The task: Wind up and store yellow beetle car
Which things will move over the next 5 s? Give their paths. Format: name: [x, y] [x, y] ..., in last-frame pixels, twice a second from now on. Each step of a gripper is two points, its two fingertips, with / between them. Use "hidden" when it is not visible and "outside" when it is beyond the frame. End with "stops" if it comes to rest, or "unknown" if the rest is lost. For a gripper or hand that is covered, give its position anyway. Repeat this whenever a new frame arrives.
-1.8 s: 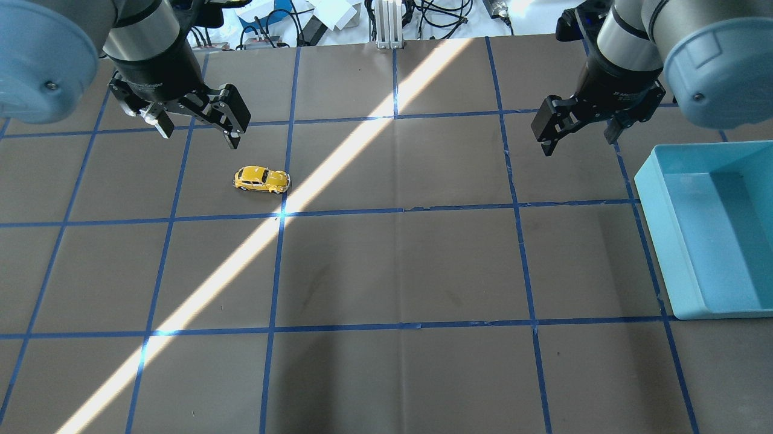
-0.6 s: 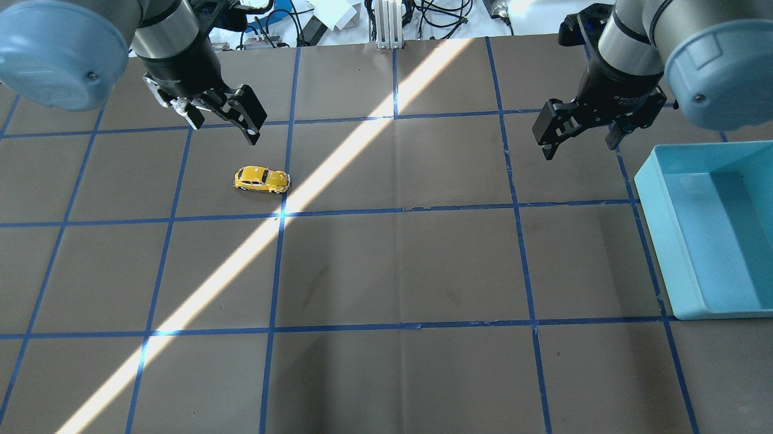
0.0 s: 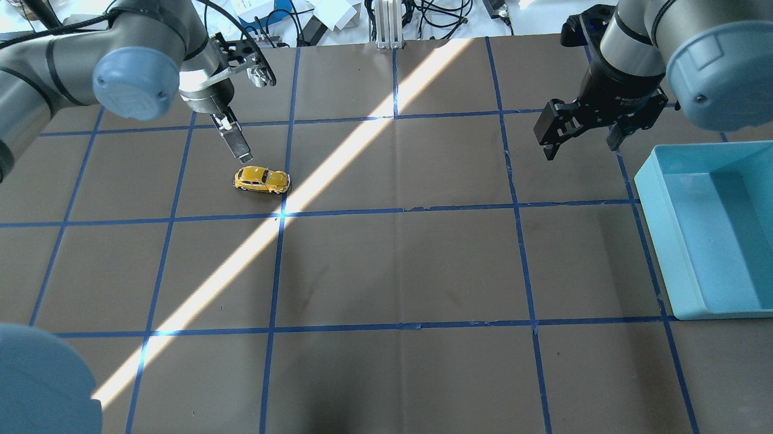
robot's left gripper: [227, 130]/[247, 161] [252, 148]/[248, 182] [256, 161]/[246, 191] [257, 163]/[248, 188] [257, 169]/[251, 185] [254, 165]/[249, 181] [252, 165]/[249, 181] [253, 168]/[250, 184] [254, 170]/[251, 186] [252, 170]/[249, 186] [243, 170]/[240, 186]

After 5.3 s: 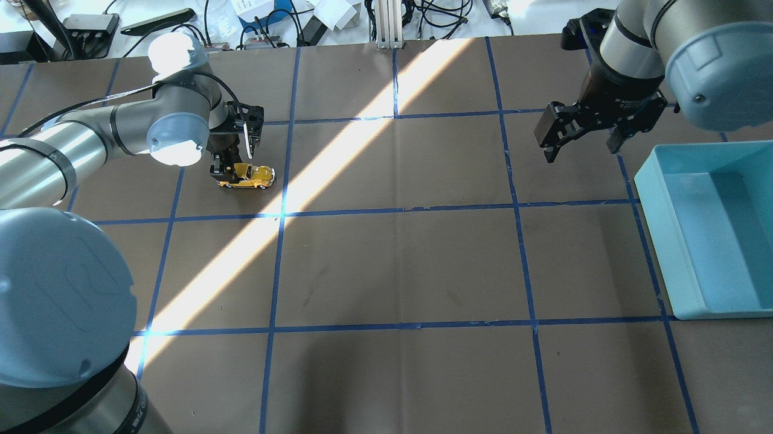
yellow beetle toy car: [246, 177] [239, 177] [231, 177] [224, 177] [222, 177] [218, 178] [215, 178] [214, 178] [211, 178] [211, 178] [221, 178]
robot's left gripper: [239, 170]/[236, 186] [233, 170]/[231, 186] [225, 171]/[223, 186] [216, 172]/[214, 187] [214, 172]/[213, 188] [210, 173]/[208, 189] [207, 174]/[206, 189] [207, 174]/[205, 189] [203, 174]/[201, 189] [202, 174]/[200, 189] [191, 159]/[188, 188]

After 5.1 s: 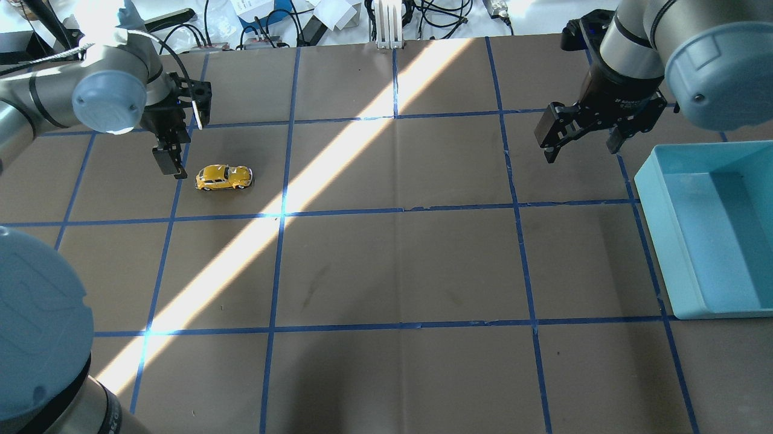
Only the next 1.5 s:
yellow beetle toy car: [225, 177] [252, 176] [287, 174] [335, 172]
robot's left gripper: [188, 151]/[185, 184] [189, 134]/[205, 167] [202, 134]/[249, 152] [210, 137]/[266, 136]

